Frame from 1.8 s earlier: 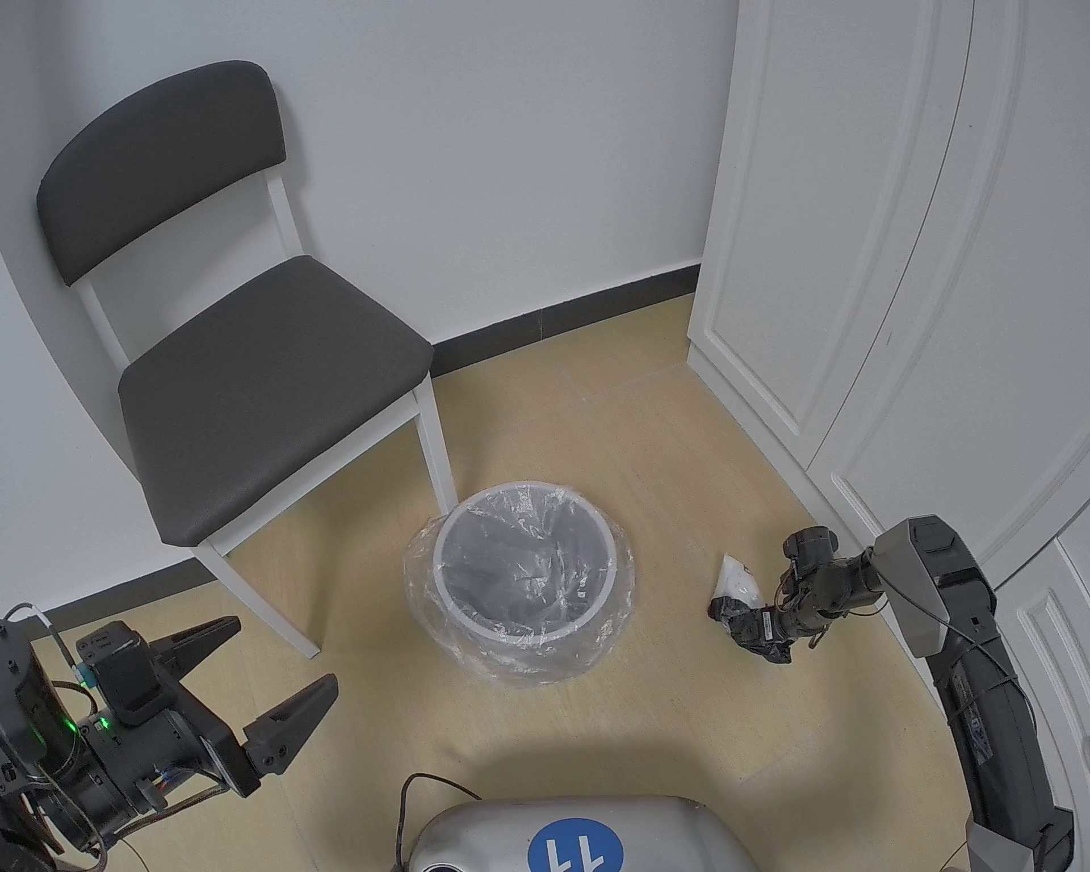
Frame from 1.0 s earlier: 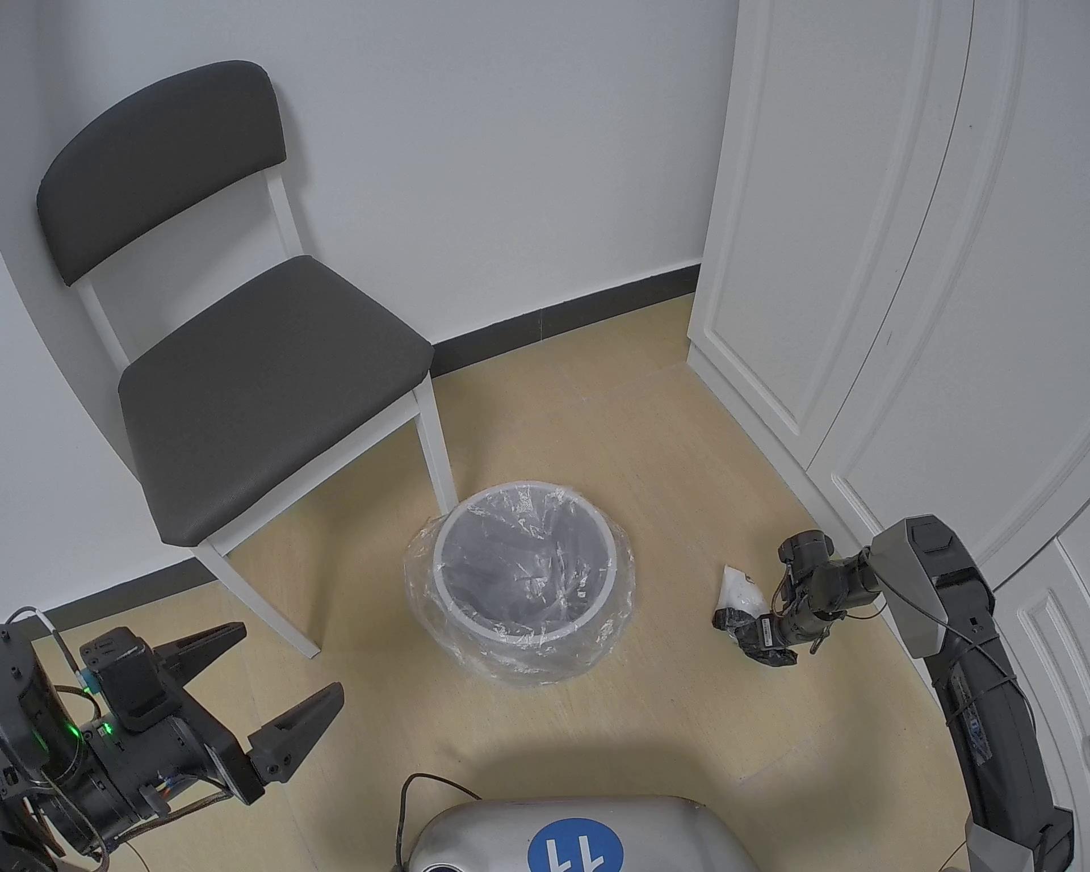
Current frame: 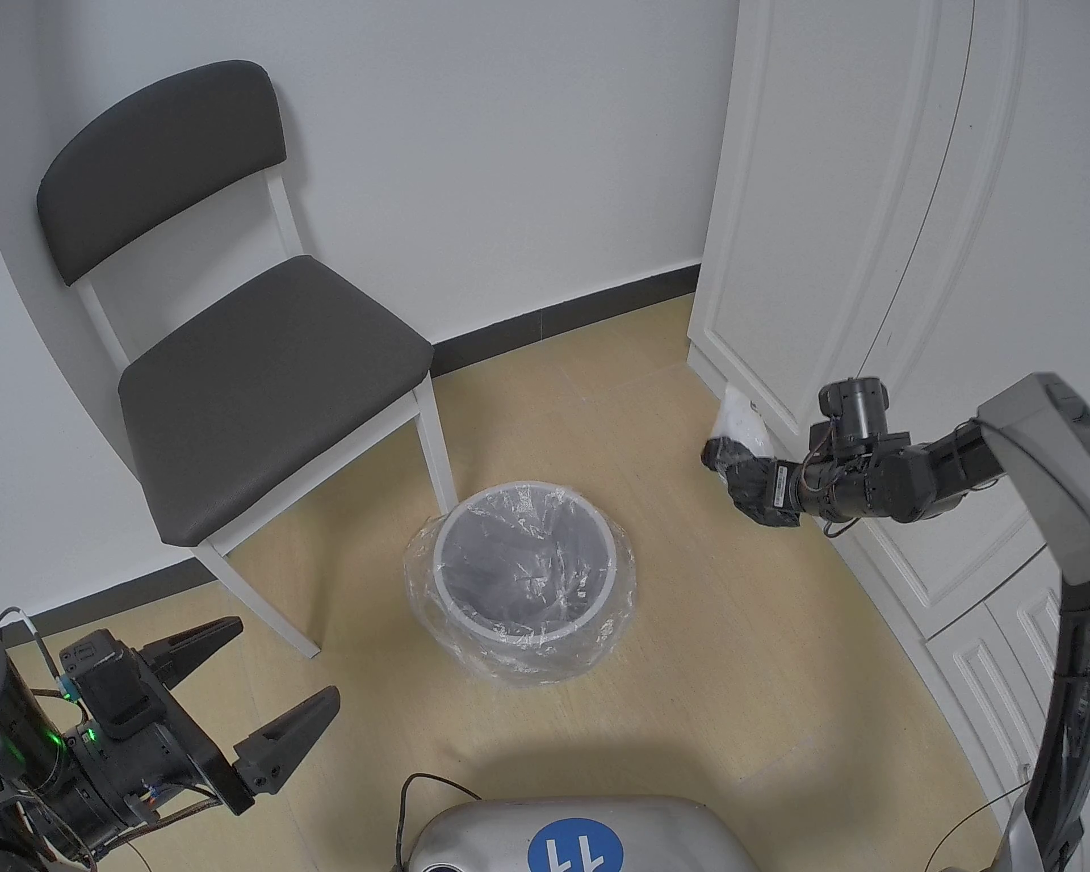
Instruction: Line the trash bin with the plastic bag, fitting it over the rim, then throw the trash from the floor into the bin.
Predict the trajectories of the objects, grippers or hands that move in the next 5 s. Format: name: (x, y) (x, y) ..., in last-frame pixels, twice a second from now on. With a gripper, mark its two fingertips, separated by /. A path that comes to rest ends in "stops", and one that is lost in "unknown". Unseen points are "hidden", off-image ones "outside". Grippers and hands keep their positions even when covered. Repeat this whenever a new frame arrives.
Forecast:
white plastic wrapper: (741, 429) (628, 529) (538, 606) (538, 598) (538, 589) (534, 594) (525, 603) (514, 611) (508, 626) (513, 636) (516, 636)
crumpled black plastic bag: (743, 470) (678, 534) (622, 582) (599, 563) (576, 544) (560, 544) (548, 553) (537, 563) (536, 586) (541, 599) (542, 594)
robot's left gripper: (239, 625)/(332, 692) (242, 621)/(335, 688) (250, 616)/(345, 680) (252, 620)/(347, 684) (249, 615)/(344, 678) (240, 604)/(335, 664) (227, 596)/(323, 661) (224, 596)/(320, 661) (217, 589)/(312, 657) (209, 580)/(304, 648) (206, 578)/(300, 646)
robot's right gripper: (772, 492)/(775, 493) (677, 522)/(682, 520) (649, 595)/(654, 591) (626, 582)/(630, 578) (602, 518)/(605, 514) (569, 538)/(571, 533) (568, 563)/(569, 559) (551, 564)/(552, 560) (547, 598)/(547, 594) (553, 639)/(553, 636) (553, 613)/(554, 609)

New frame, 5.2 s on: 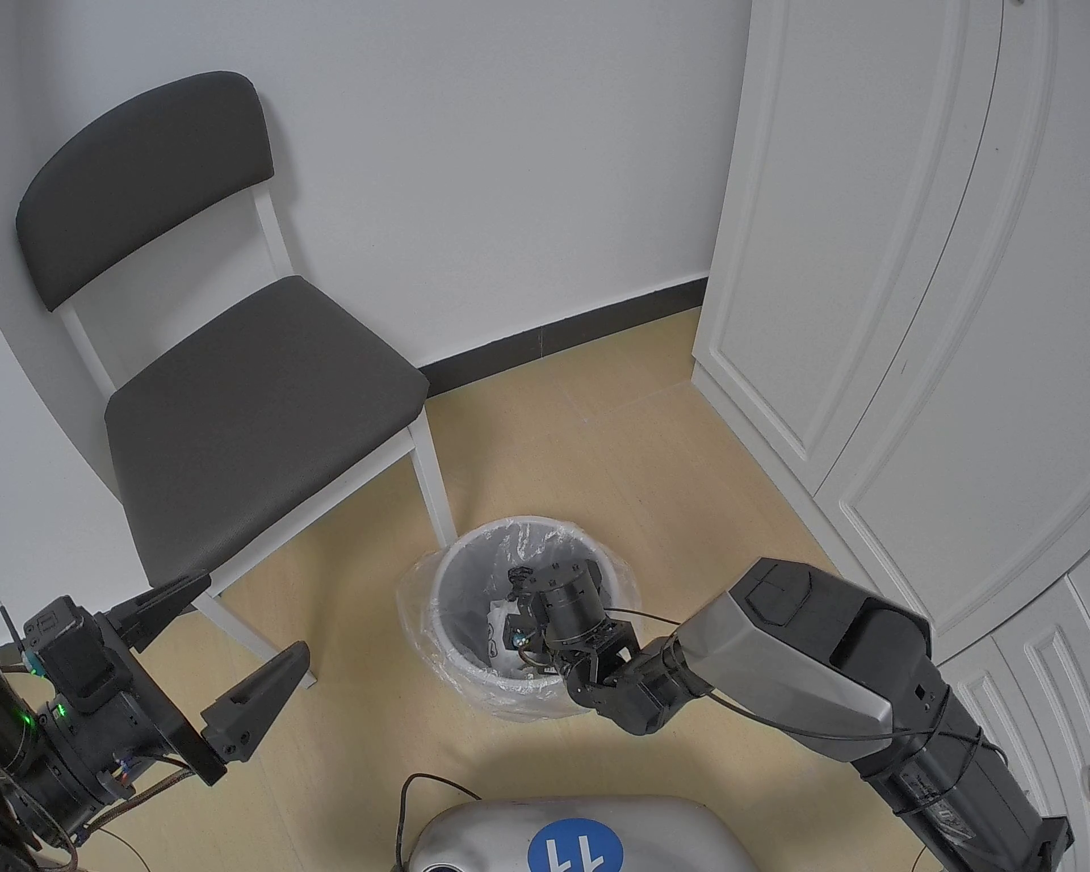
white plastic wrapper: (514, 635) (502, 613) (513, 627) (515, 629) (518, 631) (518, 631) (513, 630) stops
crumpled black plastic bag: (542, 593) (533, 571) (535, 594) (538, 594) (541, 594) (542, 595) (541, 597) stops
robot's right gripper: (553, 604)/(554, 600) (543, 577)/(544, 574) (542, 606)/(543, 602) (542, 596)/(543, 592) (556, 598)/(556, 595) (551, 593)/(552, 590) (540, 590)/(542, 582) (529, 620)/(545, 552) (508, 589)/(537, 519) (525, 579)/(579, 512) (570, 587)/(660, 559)

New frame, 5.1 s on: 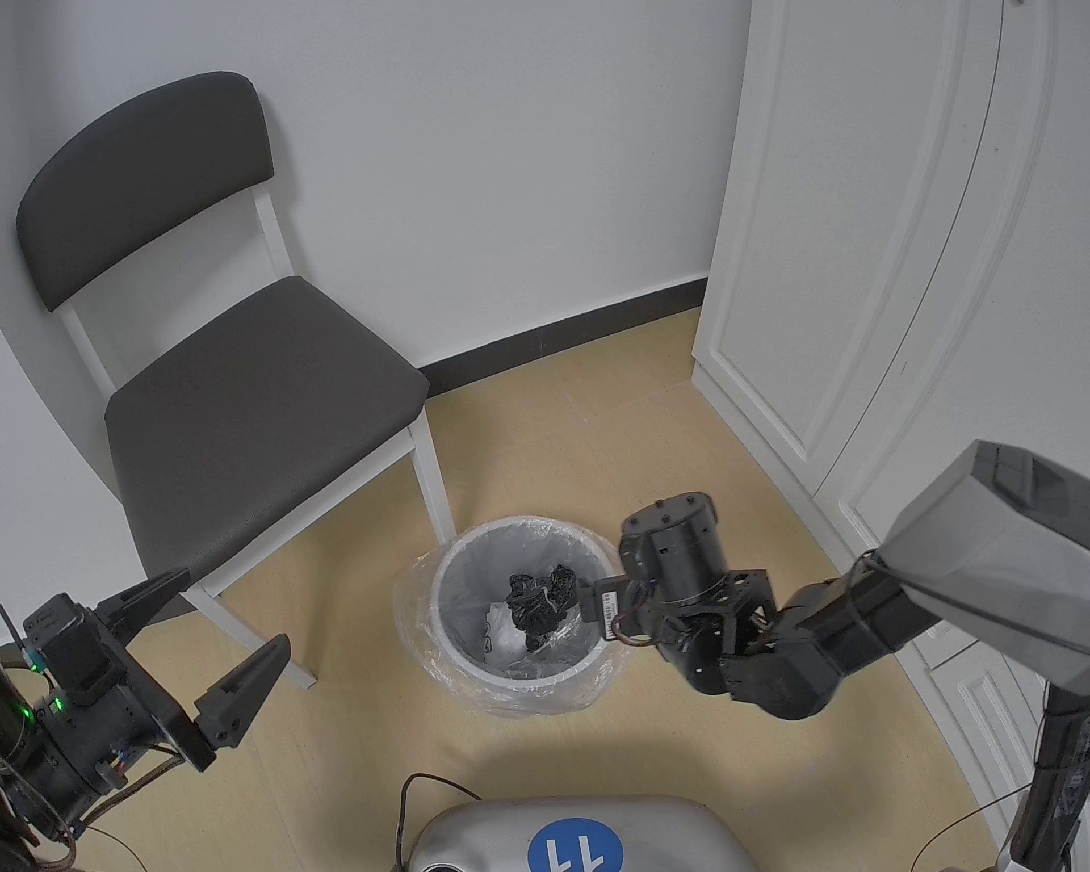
robot's left gripper: (186, 575)/(282, 639) (146, 559)/(240, 589) (131, 542)/(225, 567) (95, 505)/(188, 523) (44, 501)/(130, 513) (6, 505)/(80, 504) outside/(40, 485) outside/(20, 521) outside outside outside
robot's right gripper: (587, 580)/(679, 561) (705, 495)/(789, 499) (773, 450)/(857, 449) (864, 390)/(945, 396) (907, 382)/(986, 392) (954, 375)/(1026, 391) (1026, 369)/(1086, 394) outside outside outside outside

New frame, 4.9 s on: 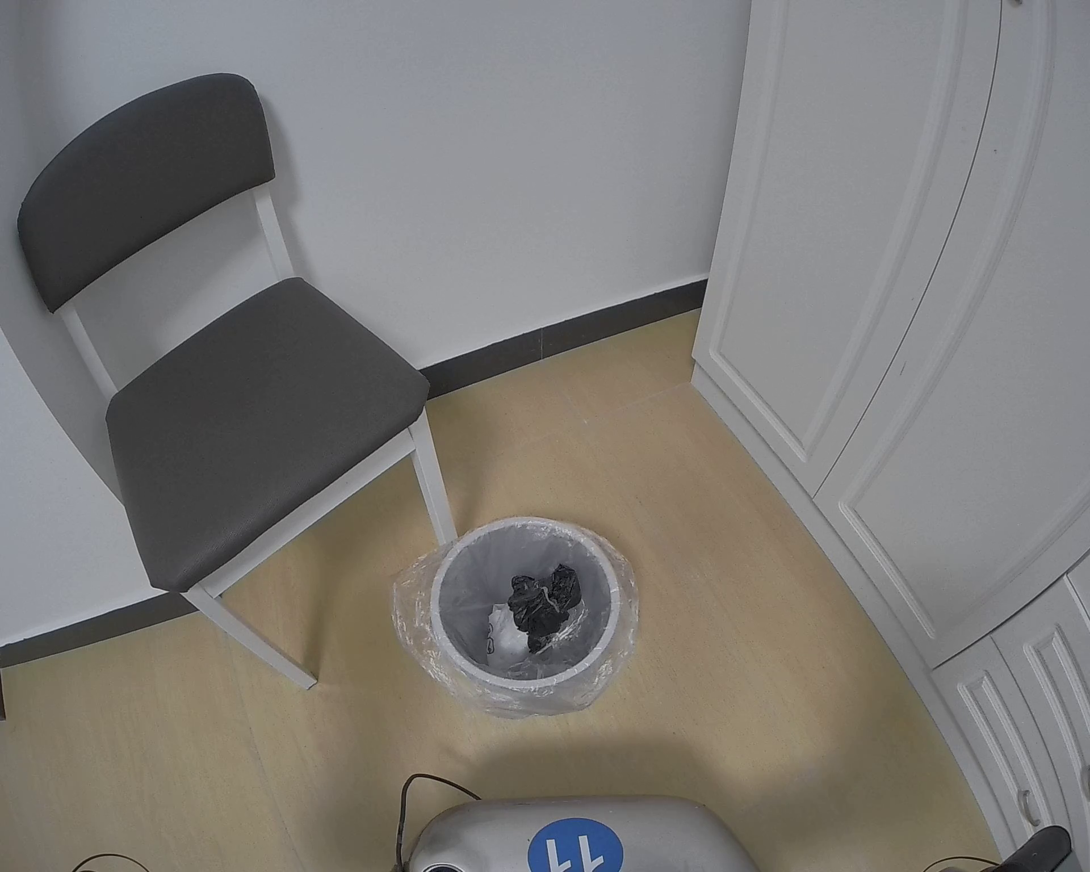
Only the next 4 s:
robot's left gripper: outside outside outside/(37, 701) (19, 719)/(93, 745) (54, 736)/(134, 778) (49, 730)/(127, 772) stops
robot's right gripper: outside outside (1071, 686)/outside (1029, 727)/(1086, 692) (1016, 742)/(1074, 702) stops

